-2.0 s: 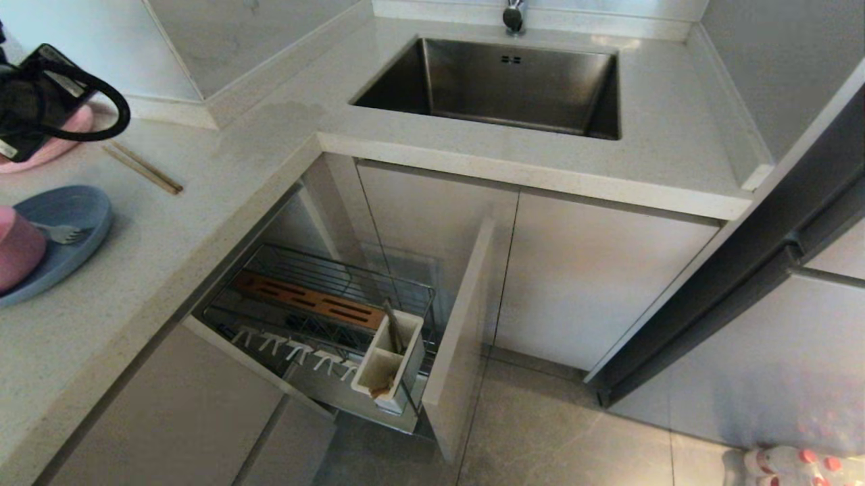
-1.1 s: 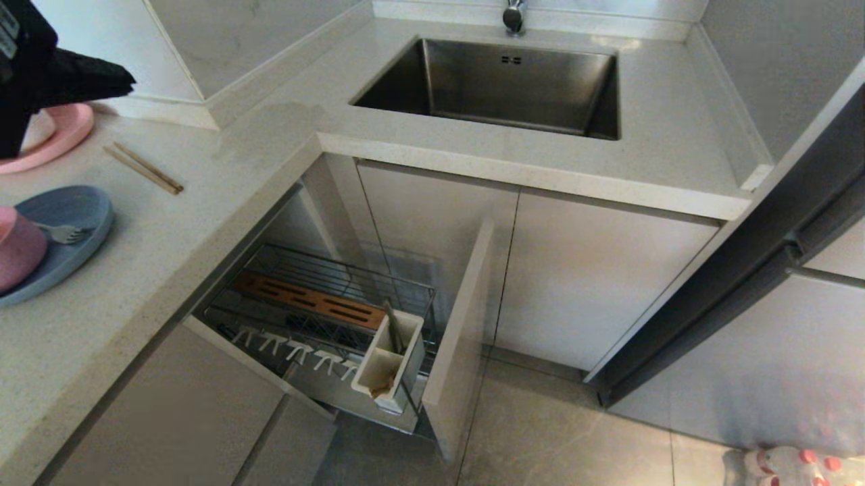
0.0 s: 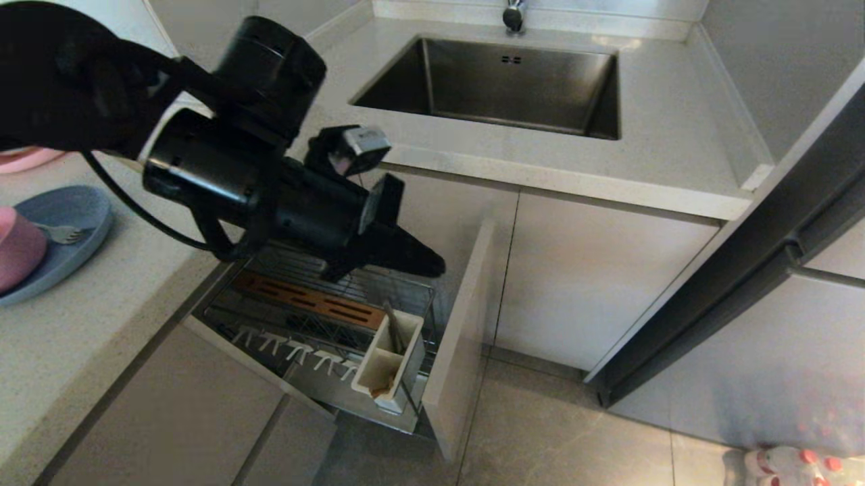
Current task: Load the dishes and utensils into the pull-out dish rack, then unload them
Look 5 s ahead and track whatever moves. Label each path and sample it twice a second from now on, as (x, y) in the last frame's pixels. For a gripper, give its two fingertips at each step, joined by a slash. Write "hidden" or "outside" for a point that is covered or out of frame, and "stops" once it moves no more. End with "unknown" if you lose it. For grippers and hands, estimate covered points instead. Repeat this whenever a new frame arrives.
pull-out dish rack drawer: (359, 335) (359, 335) (359, 335) (358, 335) (349, 332) (339, 328) (326, 323) (311, 317) (300, 312) (288, 307) (281, 303)
robot's left gripper: (440, 268)/(442, 267) (474, 327)/(475, 327) (478, 340)/(480, 340) (467, 337)/(469, 337) (453, 329)/(455, 329) (429, 314)/(431, 314) (401, 300)/(402, 300) (365, 285)/(366, 285) (323, 267)/(325, 267) (301, 256)/(302, 256) (303, 257)/(304, 257)

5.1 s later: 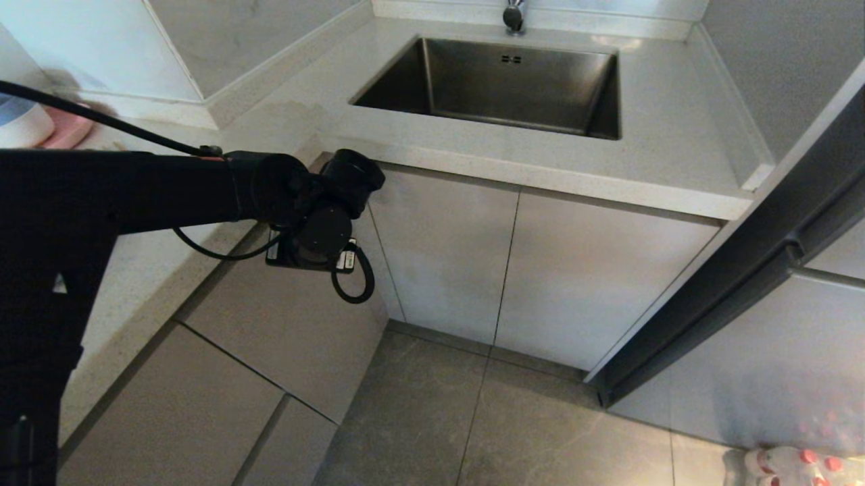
robot's left gripper: (307, 258)/(309, 259) (336, 263)/(338, 264) (351, 231)/(353, 231) (183, 140)/(184, 139) outside outside outside outside stops

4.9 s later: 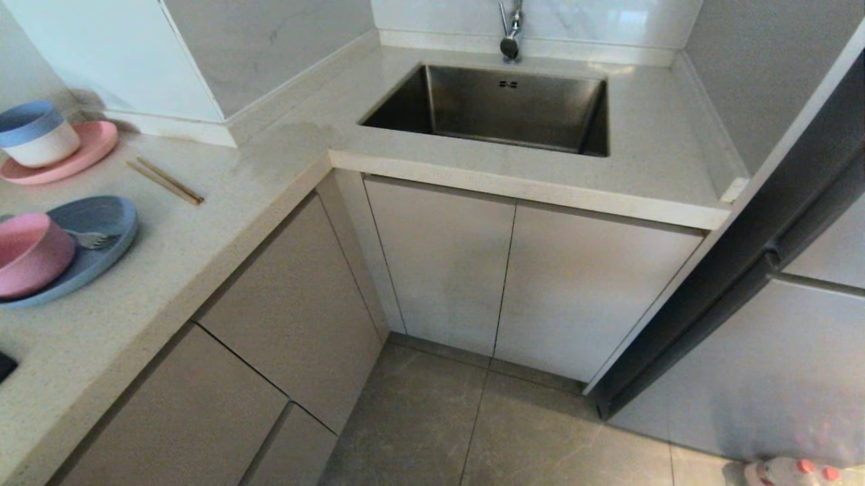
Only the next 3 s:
pull-out dish rack drawer: (289, 312) (305, 331) (316, 350) (324, 368) (328, 376) stops

